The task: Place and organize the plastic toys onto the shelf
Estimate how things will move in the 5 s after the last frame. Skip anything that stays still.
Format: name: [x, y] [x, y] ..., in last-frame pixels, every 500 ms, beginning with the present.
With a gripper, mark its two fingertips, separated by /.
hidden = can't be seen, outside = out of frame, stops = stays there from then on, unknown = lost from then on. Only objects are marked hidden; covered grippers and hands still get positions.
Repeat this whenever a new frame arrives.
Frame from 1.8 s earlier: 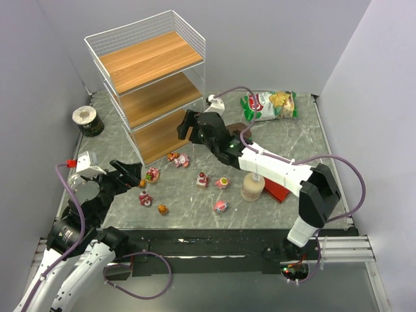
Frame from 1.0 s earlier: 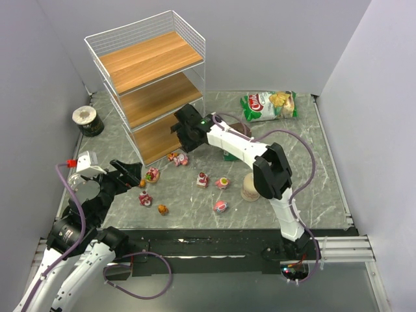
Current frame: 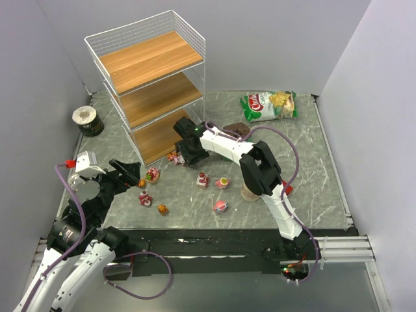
pink figurine with bonnet: [181, 159] [179, 159] [181, 159] [186, 147] [183, 120] [182, 105] [183, 98] [178, 95] [180, 93] stops
robot's right gripper: [179, 153]/[186, 165] [178, 155]/[186, 168] [178, 156]/[184, 165] [187, 145]/[196, 151] [178, 119]/[190, 115] [177, 103]/[189, 95] [176, 102]/[186, 94] [172, 97]/[182, 89] [175, 94]/[186, 87] stops

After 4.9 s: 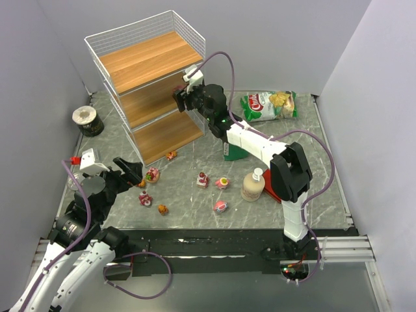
robot's right gripper: [173, 95]/[187, 85] [172, 99]/[190, 87] [179, 99]/[198, 86] [195, 142]/[216, 135] [209, 165]/[228, 164] [213, 177]/[232, 176] [214, 183]/[232, 182] [214, 181]/[229, 181] [215, 181]/[229, 180] [206, 161]/[221, 158] [177, 126]/[192, 120]

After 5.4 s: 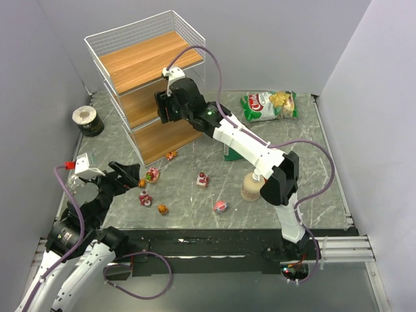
robot's right gripper: [159, 112]/[174, 106] [155, 108]/[170, 102] [156, 109]/[170, 102] [154, 106]/[168, 100] [153, 103]/[168, 97] [153, 102]/[167, 96] [152, 101]/[166, 95] [152, 101]/[166, 95] [155, 104]/[169, 98] stops

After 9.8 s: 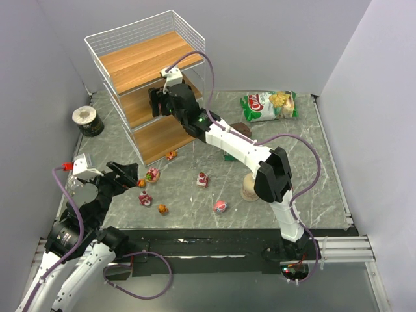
robot's left gripper: [116, 171]/[135, 164] [116, 171]/[135, 164] [116, 171]/[135, 164] [116, 171]/[136, 164] [118, 171]/[137, 165] [119, 171]/[139, 165] [119, 171]/[139, 165] [119, 171]/[139, 165] [119, 171]/[138, 164] [104, 175]/[124, 163] [95, 179]/[112, 166]
robot's right gripper: [151, 103]/[168, 96] [150, 105]/[170, 98] [151, 110]/[172, 102] [184, 136]/[205, 128] [205, 200]/[224, 191] [211, 206]/[230, 198] [210, 208]/[227, 201] [212, 209]/[225, 203] [190, 187]/[203, 180] [149, 141]/[163, 133] [142, 128]/[156, 119]

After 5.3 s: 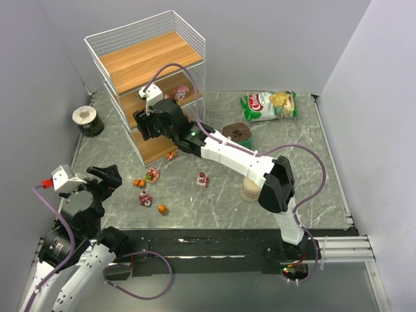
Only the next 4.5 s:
robot's right gripper: [139, 126]/[152, 117] [136, 123]/[149, 114] [133, 120]/[147, 112] [132, 119]/[146, 111] [131, 116]/[146, 109] [132, 113]/[146, 106] [131, 112]/[146, 105] [131, 117]/[149, 108] [130, 119]/[150, 109] [138, 127]/[157, 116]

